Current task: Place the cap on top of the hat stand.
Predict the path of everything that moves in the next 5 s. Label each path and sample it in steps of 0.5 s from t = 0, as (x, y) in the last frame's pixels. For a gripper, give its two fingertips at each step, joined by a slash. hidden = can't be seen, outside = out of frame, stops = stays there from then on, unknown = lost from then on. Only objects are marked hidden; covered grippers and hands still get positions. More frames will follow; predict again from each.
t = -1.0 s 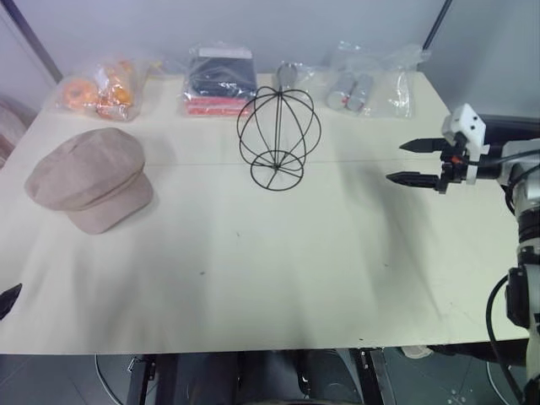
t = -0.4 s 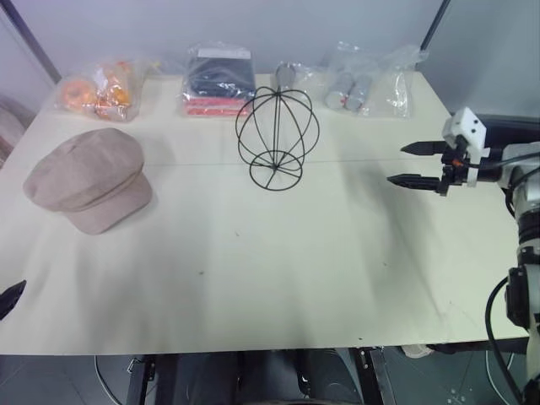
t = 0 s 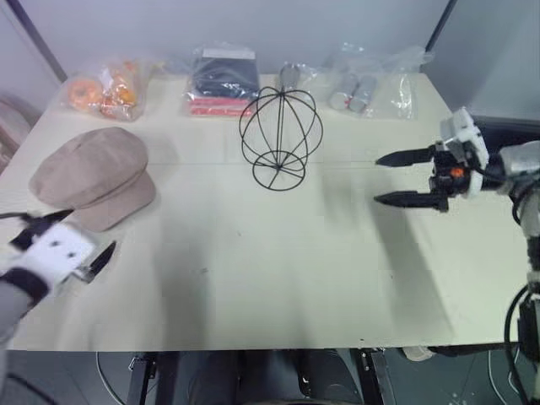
beige cap: (93, 178) (93, 178) (99, 165) (141, 129) (267, 82) (284, 115) (287, 133) (281, 133) (281, 132) (283, 130) (284, 136)
left gripper: (74, 209)/(116, 241) (98, 192)/(123, 216) (111, 182)/(122, 195) (144, 148)/(148, 155) (246, 103)/(245, 111) (264, 133)/(265, 149) (243, 152)/(251, 184) (176, 159)/(195, 198) (169, 148)/(190, 185) (168, 143)/(190, 180) (170, 142)/(192, 180)
right gripper: (375, 162)/(373, 198) (356, 155)/(360, 205) (360, 145)/(361, 196) (386, 126)/(379, 177) (427, 112)/(413, 161) (421, 124)/(401, 168) (379, 144)/(357, 188) (319, 149)/(299, 194) (277, 147)/(263, 180) (274, 157)/(276, 172) (273, 170)/(279, 182)

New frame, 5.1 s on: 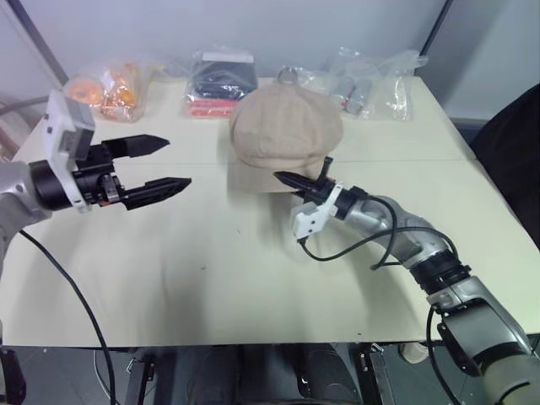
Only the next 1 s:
left gripper: (170, 142)/(192, 180) (176, 133)/(197, 172) (159, 147)/(181, 181)
right gripper: (273, 173)/(279, 184) (287, 171)/(291, 198) (386, 202)/(378, 229)

